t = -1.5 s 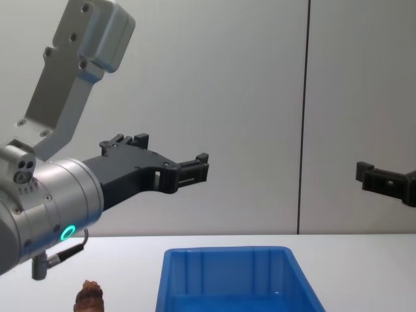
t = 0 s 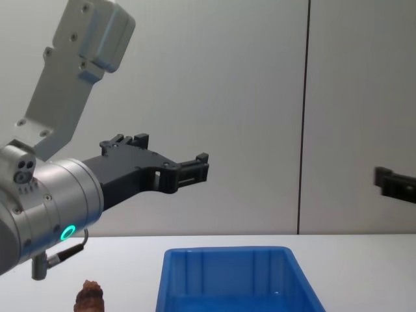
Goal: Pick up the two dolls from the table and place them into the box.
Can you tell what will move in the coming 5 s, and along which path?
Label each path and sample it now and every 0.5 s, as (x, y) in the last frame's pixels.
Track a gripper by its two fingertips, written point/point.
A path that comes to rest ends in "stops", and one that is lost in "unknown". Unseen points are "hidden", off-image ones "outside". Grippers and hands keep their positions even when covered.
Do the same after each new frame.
pink toy pig: hidden hidden hidden hidden hidden hidden hidden hidden (403, 227) (344, 195) hidden
right gripper: (378, 177)/(415, 170) outside outside outside outside outside outside outside (391, 249)/(404, 242) (330, 215)/(345, 208) (290, 203)/(312, 196)

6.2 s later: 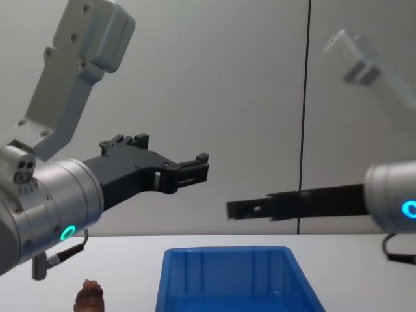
right gripper: (229, 211)/(273, 202) (306, 213)/(358, 206) (360, 249)/(406, 242) (390, 294)/(415, 291) outside outside outside outside outside outside outside

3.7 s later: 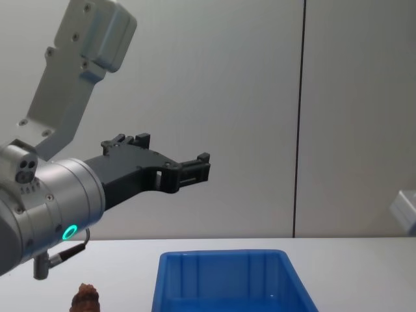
blue toy duck: hidden hidden hidden hidden (385, 311) (386, 309) (372, 272) (324, 205) (265, 189) hidden hidden
brown toy lion: (84, 311) (86, 311) (88, 311) (90, 310) (93, 309) (92, 310) stops
right gripper: outside outside outside outside outside (363, 304)/(392, 298) (348, 265)/(376, 261) (302, 198)/(328, 194) (239, 182)/(268, 178) (209, 181)/(248, 174) (206, 185)/(253, 177)

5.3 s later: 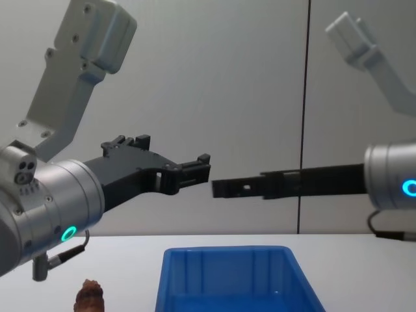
left gripper: (145, 142)/(206, 165) (144, 141)/(205, 165) (144, 141)/(205, 164) (144, 141)/(205, 164) (135, 146)/(196, 168) (112, 158)/(175, 178) (88, 186)/(152, 205) (64, 240)/(127, 257) outside outside outside
right gripper: (215, 189)/(265, 181) (250, 190)/(295, 180) (287, 173)/(331, 164) (336, 139)/(381, 134) (381, 127)/(415, 122) (403, 126)/(415, 120) (415, 125)/(415, 120) outside outside outside outside

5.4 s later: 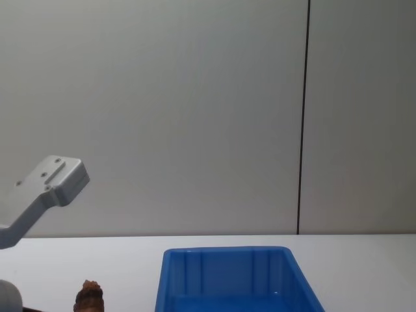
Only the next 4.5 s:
brown toy lion: (88, 311) (88, 311) (88, 311) (95, 307) (104, 277) (127, 224) (173, 198) (226, 203) hidden hidden
left gripper: outside outside outside (92, 311)/(109, 311) (99, 291)/(116, 294) (125, 241)/(141, 247) (173, 214)/(188, 220) (228, 218)/(241, 225) (244, 225)/(286, 242) (240, 219)/(290, 236)

